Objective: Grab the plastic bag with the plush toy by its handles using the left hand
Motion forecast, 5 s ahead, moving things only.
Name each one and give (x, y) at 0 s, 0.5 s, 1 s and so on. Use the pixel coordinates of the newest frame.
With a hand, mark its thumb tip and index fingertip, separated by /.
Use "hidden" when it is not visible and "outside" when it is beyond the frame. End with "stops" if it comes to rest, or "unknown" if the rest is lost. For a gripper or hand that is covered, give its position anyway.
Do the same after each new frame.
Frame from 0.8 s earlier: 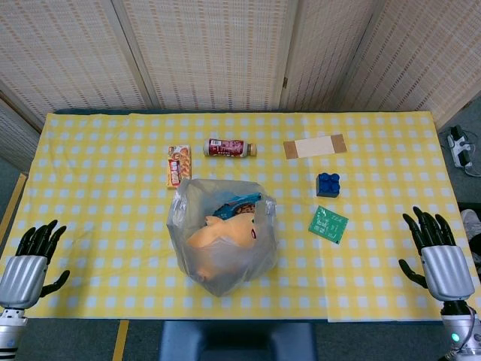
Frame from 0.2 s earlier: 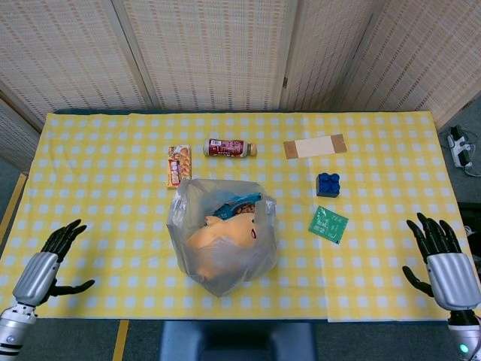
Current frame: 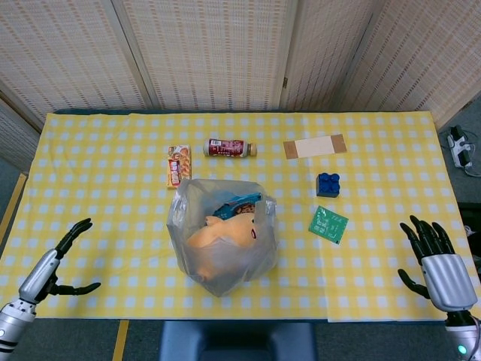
left robot hand: (100, 284)/(92, 223) (93, 281)/(111, 204) (117, 272)/(137, 197) (139, 269)/(158, 195) (156, 271)/(171, 197) (169, 271)/(183, 198) (177, 275)/(197, 206) (189, 280)/(215, 215) (204, 284)/(236, 222) (222, 290)/(260, 231) (236, 286)/(276, 230)
right robot hand: (399, 270)/(401, 223) (394, 272)/(392, 225) (398, 271)/(398, 224) (402, 271)/(403, 223) (405, 272)/(406, 224) (404, 273)/(405, 226) (406, 273)/(407, 226) (407, 274)/(408, 226) (407, 275)/(408, 226) (408, 275)/(410, 227) (410, 275)/(413, 226)

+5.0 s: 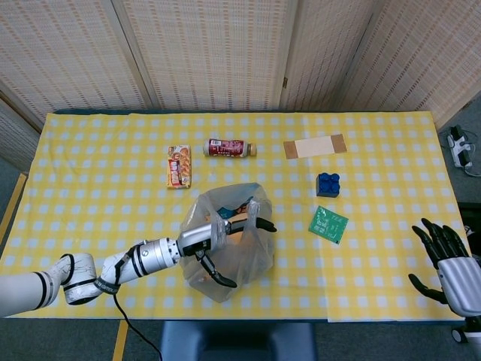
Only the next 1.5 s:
left robot hand: (236, 286)/(276, 230) (239, 287)/(284, 228) (243, 281)/(254, 251) (244, 259)/(222, 256)

